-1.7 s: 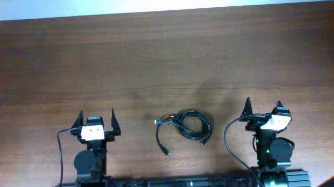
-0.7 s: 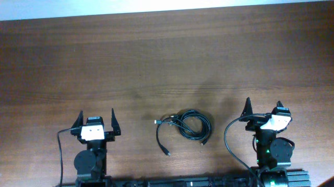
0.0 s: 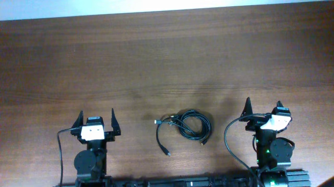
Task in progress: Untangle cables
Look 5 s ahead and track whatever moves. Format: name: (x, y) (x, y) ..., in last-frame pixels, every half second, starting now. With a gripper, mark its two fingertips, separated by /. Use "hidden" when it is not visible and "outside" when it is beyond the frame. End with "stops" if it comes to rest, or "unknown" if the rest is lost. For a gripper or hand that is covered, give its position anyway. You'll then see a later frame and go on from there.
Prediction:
black cable bundle: (189, 127) (189, 127) (189, 127) (189, 127) (189, 127) (189, 127) (189, 127) (189, 127) (188, 127) (187, 121) (191, 93)
robot's left gripper: (83, 111)/(112, 109) (80, 108)/(111, 107) (106, 79)/(132, 89) (140, 72)/(161, 88) (164, 81)/(182, 97) (176, 103)/(186, 122) (181, 107)/(190, 126) (178, 102)/(188, 121) (183, 111)/(188, 122) (188, 114)/(188, 114) (187, 80)/(187, 80)
robot's right gripper: (249, 98)/(277, 102) (249, 98)/(277, 102) (249, 98)/(277, 102) (249, 98)/(276, 102) (249, 98)/(277, 102) (249, 98)/(277, 102) (249, 98)/(277, 102) (249, 98)/(277, 102) (249, 98)/(277, 102) (247, 99)/(275, 101) (238, 104)/(264, 104)

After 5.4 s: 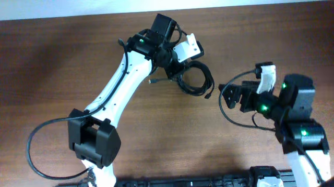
black cable bundle: (192, 78) (201, 78) (209, 72) (215, 58) (222, 44) (221, 42) (208, 36) (203, 36) (198, 36) (195, 36) (196, 35)
robot's left gripper: (189, 67)/(189, 68) (206, 66)/(206, 67) (214, 72)/(214, 73) (190, 45)/(201, 60) (186, 52)/(206, 54) (210, 46)/(221, 49) (202, 39)/(203, 40) (185, 38)/(187, 39) stops
robot's right gripper: (221, 86)/(241, 84) (213, 89)/(225, 86) (222, 84)/(223, 83) (228, 76)/(228, 76) (235, 47)/(235, 47) (232, 45)/(232, 44) (222, 51)/(231, 51) (215, 59)/(229, 61) (211, 60)/(224, 66) (208, 65)/(220, 73) (208, 65)/(220, 73)

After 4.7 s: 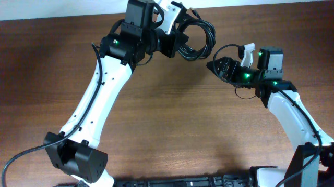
black cable bundle: (196, 35) (196, 35) (194, 39) (191, 37) (192, 28) (213, 29) (216, 28) (221, 28) (221, 26) (219, 21) (218, 14)
robot's left gripper: (185, 37)/(187, 38) (186, 37)/(187, 37) (185, 40)/(186, 41) (181, 39)/(183, 39) (182, 33)/(184, 33) (205, 38)/(206, 37) (208, 36)/(210, 36) (212, 37)/(213, 36) (211, 35)/(213, 34) (209, 29)/(210, 28) (204, 14)/(205, 13)
robot's right gripper: (208, 65)/(220, 73) (208, 65)/(220, 73) (211, 62)/(225, 70) (207, 56)/(219, 57) (220, 54)/(232, 47) (222, 53)/(236, 48) (224, 47)/(234, 45) (223, 45)/(232, 43) (226, 45)/(226, 45) (220, 51)/(221, 51) (215, 61)/(216, 56)

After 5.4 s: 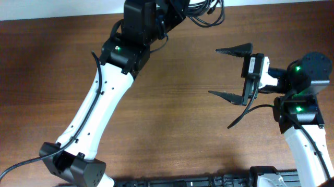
black cable bundle: (201, 3) (212, 16) (219, 22) (196, 11) (183, 32) (200, 55) (216, 59) (225, 46) (229, 42) (231, 40) (233, 40)
robot's left gripper: (186, 1)/(187, 0) (202, 13)/(204, 13) (208, 14)/(209, 14) outside (168, 18)/(169, 19) (189, 49)/(189, 50) (203, 41)/(214, 59) (162, 33)/(184, 34) (179, 42)/(201, 43) (200, 42)/(215, 44) (210, 42)/(215, 43)
robot's right gripper: (210, 90)/(216, 53) (213, 61)/(231, 33) (216, 58)/(216, 58) (209, 80)/(219, 49) (212, 65)/(226, 47) (211, 73)/(219, 50) (214, 63)/(215, 62) (223, 45)/(223, 44) (230, 33)/(231, 33) (228, 36)/(228, 36) (228, 37)/(228, 37)

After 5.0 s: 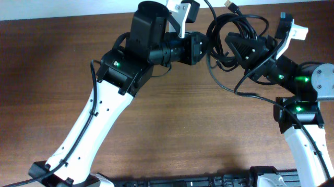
black cable bundle: (233, 40) (224, 38) (209, 34) (198, 29) (195, 21) (192, 13) (194, 20) (197, 32) (202, 44) (214, 59) (223, 68)
robot's left gripper: (210, 42)/(215, 43) (213, 42)/(214, 42) (187, 25)/(188, 26) (178, 18)/(178, 18) (173, 19)/(173, 19) outside outside (198, 19)/(198, 19) (192, 26)/(192, 26) (213, 43)/(213, 43) (220, 48)/(220, 48)
robot's right gripper: (228, 37)/(228, 37) (225, 44)/(229, 34) (223, 47)/(229, 33) (218, 51)/(223, 47) (218, 74)/(215, 57) (217, 59)/(212, 64) (218, 60)/(212, 62) (218, 57)/(212, 53) (259, 46)/(259, 37) (231, 70)/(230, 49) (219, 66)/(219, 65)

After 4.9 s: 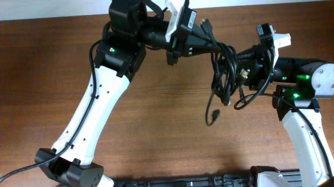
black cable bundle: (223, 71) (222, 57) (227, 48) (222, 50) (218, 53) (231, 62) (226, 59) (216, 51) (216, 50) (216, 49) (227, 57)
robot's left gripper: (220, 48)/(220, 48) (205, 35)/(205, 35) (204, 34)/(204, 34) (204, 34)/(204, 34) (202, 35)/(202, 35) (223, 47)/(223, 47) (200, 31)/(200, 31) (185, 17)/(185, 17) (183, 13)/(183, 13) (189, 20)/(189, 20) (216, 37)/(216, 37)
robot's right gripper: (219, 66)/(219, 65) (227, 52)/(227, 52) (236, 48)/(236, 48) (238, 56)/(239, 69) (235, 59)/(236, 49) (229, 64)/(229, 59) (228, 61)/(228, 61) (231, 57)/(231, 57) (239, 62)/(239, 62) (232, 52)/(239, 47) (231, 61)/(231, 59)

